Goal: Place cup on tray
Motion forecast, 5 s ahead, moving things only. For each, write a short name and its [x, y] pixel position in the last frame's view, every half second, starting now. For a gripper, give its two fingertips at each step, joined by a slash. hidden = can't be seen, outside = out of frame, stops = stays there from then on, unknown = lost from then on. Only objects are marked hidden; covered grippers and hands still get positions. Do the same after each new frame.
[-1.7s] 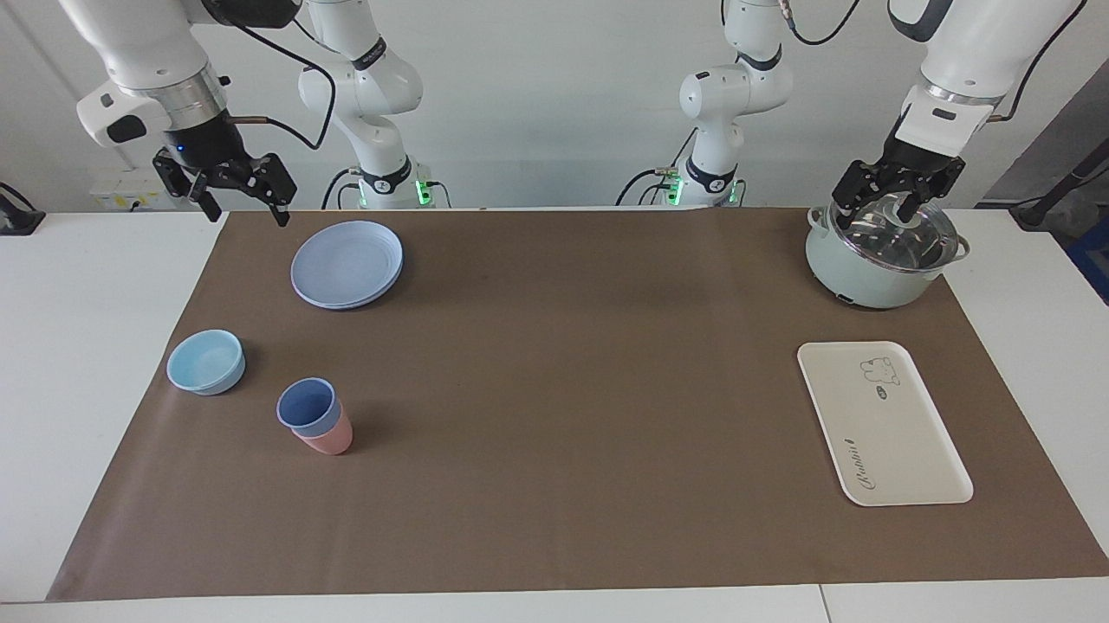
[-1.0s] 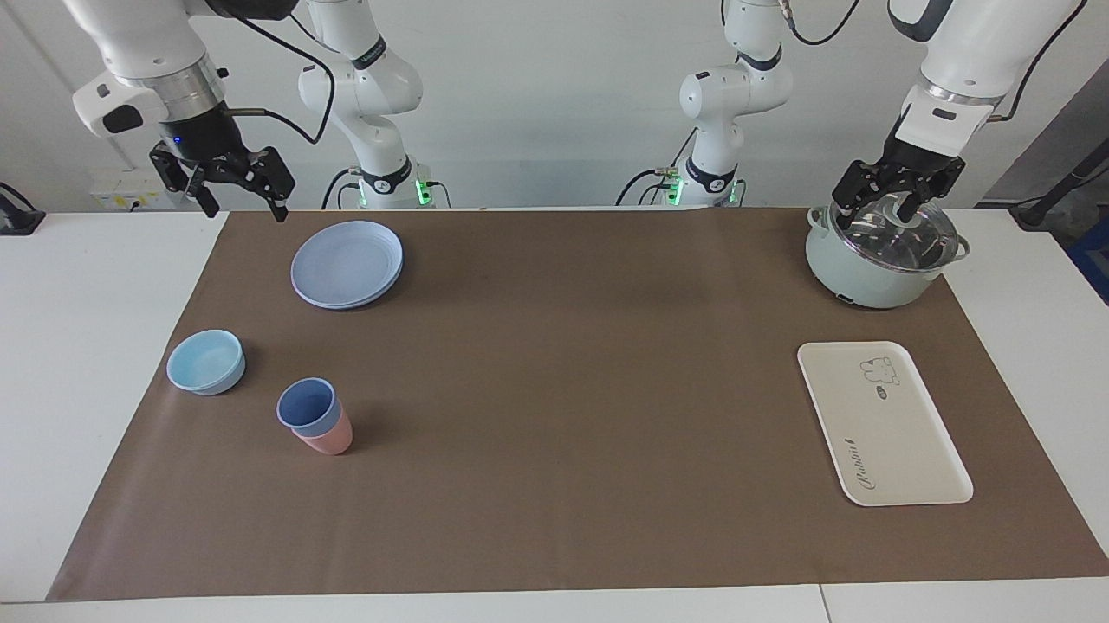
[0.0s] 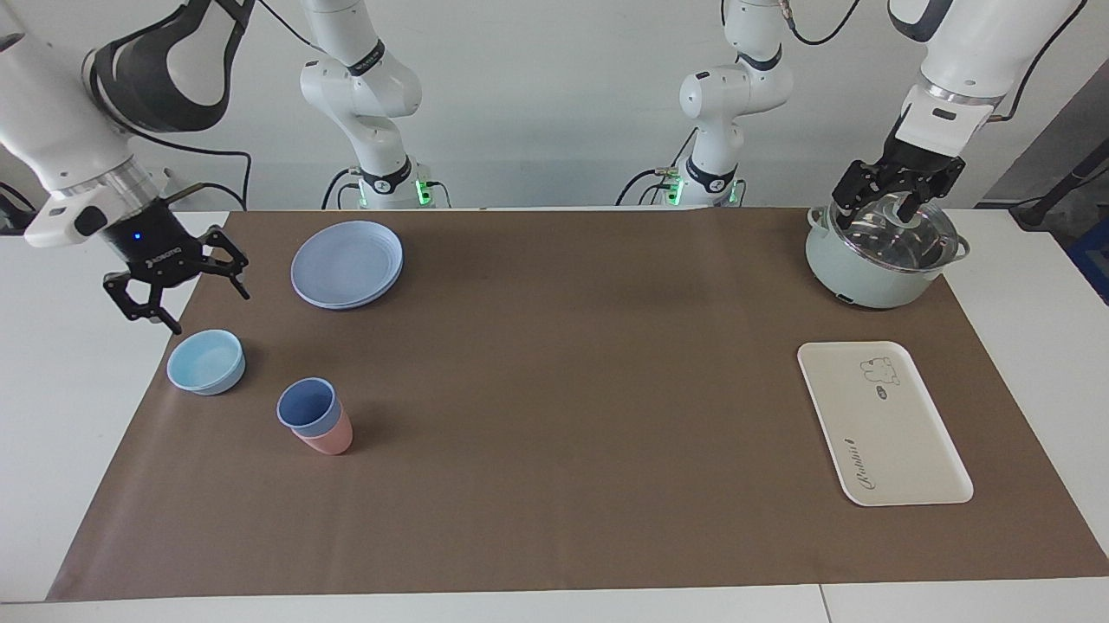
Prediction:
robot's right gripper: [181, 328]/[245, 297] [226, 396]/[272, 354] [271, 426]/[307, 381] [286, 437]/[320, 391] [297, 441]/[330, 395] [299, 447]/[334, 401] [307, 451]/[341, 405] [315, 449]/[348, 403] [320, 448]/[347, 409] [312, 450]/[342, 411] [318, 432]/[359, 394]

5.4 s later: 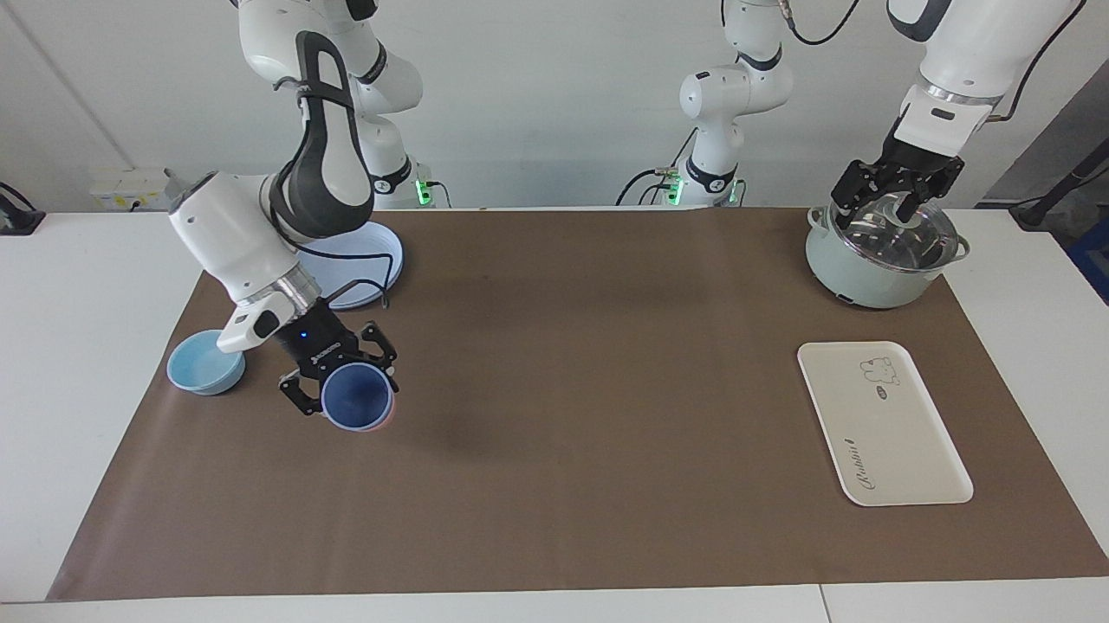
blue cup: [357, 396] [421, 392] [485, 370] [528, 341] [542, 325] [543, 320] [543, 320] [545, 318] [551, 313] [603, 322] [723, 351]
pink cup: [360, 398] [421, 390] [485, 368] [526, 341] [538, 326] [539, 322] [539, 322] [539, 320] [539, 319] [539, 322] [526, 329]
robot's left gripper: [845, 224]/[902, 217] [828, 226]/[885, 223] [777, 266]/[823, 262] [686, 353]/[724, 341] [594, 339]/[635, 334] [553, 329]/[594, 326] [558, 330]/[586, 327] [564, 324]/[567, 324] [571, 316]/[574, 316] [628, 324]/[631, 324] [824, 355]/[827, 354]
robot's right gripper: [349, 423]/[394, 393] [403, 404]/[451, 386] [472, 383]/[518, 367] [503, 355]/[548, 344] [518, 336]/[562, 327] [513, 334]/[557, 326] [513, 334]/[557, 326] [514, 333]/[558, 324] [516, 331]/[560, 322] [514, 332]/[558, 323] [491, 345]/[536, 336]

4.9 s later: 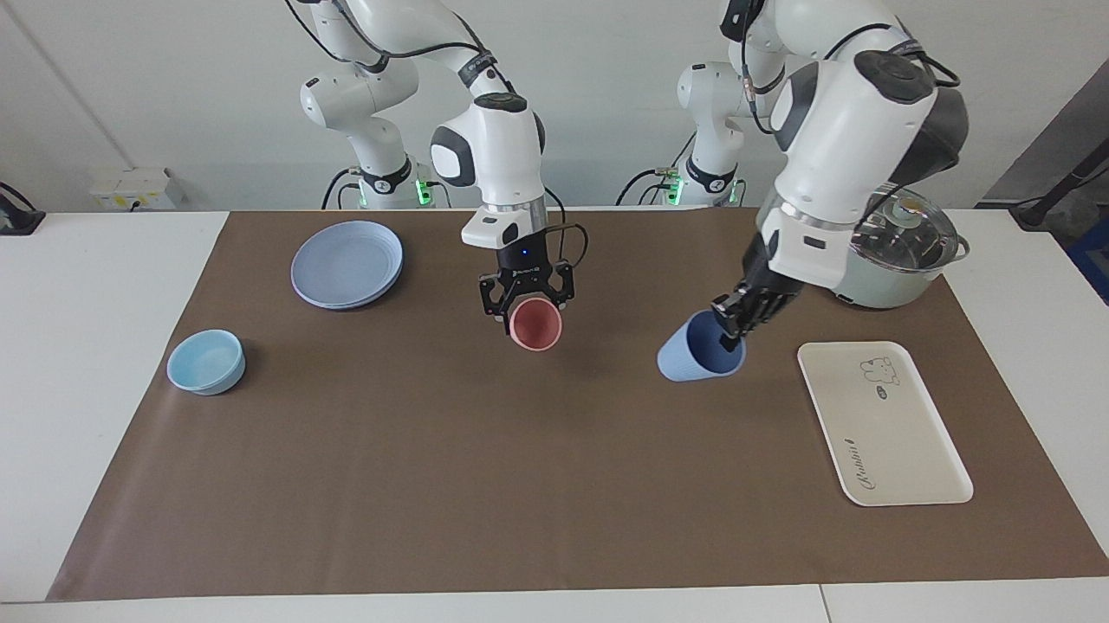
blue cup: [700, 348] [921, 375] [926, 384] [911, 392] [902, 403] stops
pink cup: [535, 324] [442, 379] [350, 399] [330, 409] [321, 418] stops
robot's left gripper: [802, 353]/[804, 352] [970, 374]/[973, 373] [956, 380]/[959, 379] [930, 395]/[932, 394] [920, 403]/[943, 398] [915, 362]/[968, 354] [836, 307]/[892, 298] [828, 221]/[887, 210] [825, 202]/[883, 196] [835, 235]/[893, 228] [830, 247]/[887, 240]
robot's right gripper: [499, 340]/[543, 331] [409, 398]/[459, 384] [339, 421]/[386, 395] [321, 436]/[360, 404] [309, 444]/[345, 409] [307, 446]/[342, 411] [307, 446]/[344, 409] [299, 446]/[341, 405] [284, 432]/[330, 388] [253, 387]/[307, 346] [214, 328]/[281, 314]

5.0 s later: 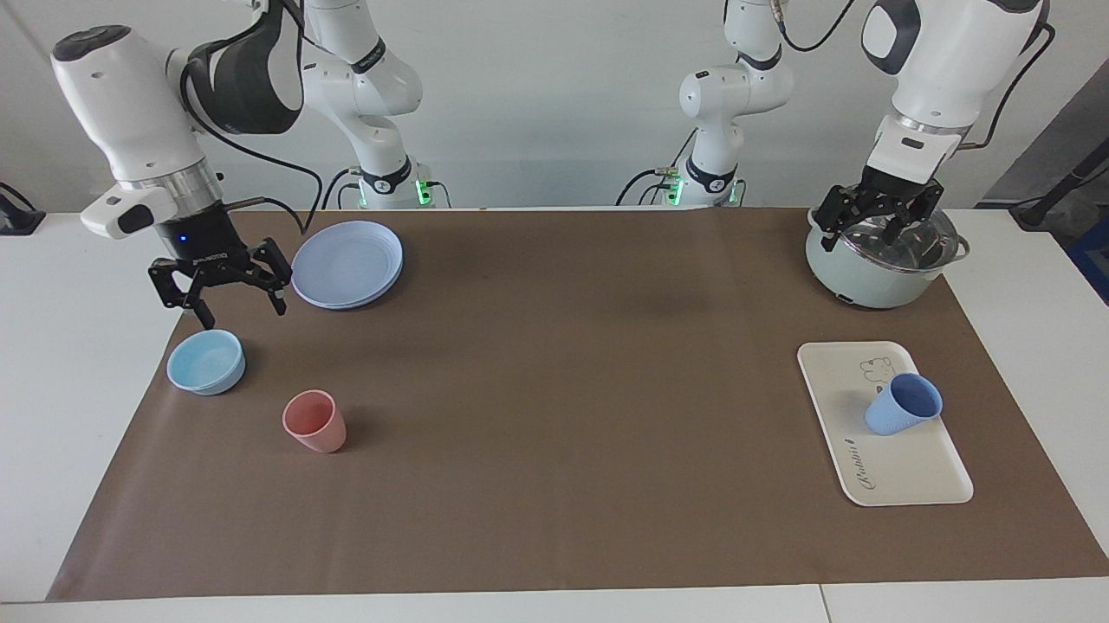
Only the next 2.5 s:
robot's left gripper: [830, 247]/[887, 241] [833, 267]/[890, 261] [830, 268]/[887, 263] [838, 255]/[897, 251] [835, 238]/[894, 233] [836, 237]/[894, 232]
robot's right gripper: [213, 326]/[280, 313] [184, 229]/[247, 234] [205, 211]/[267, 216] [222, 209]/[285, 213] stops

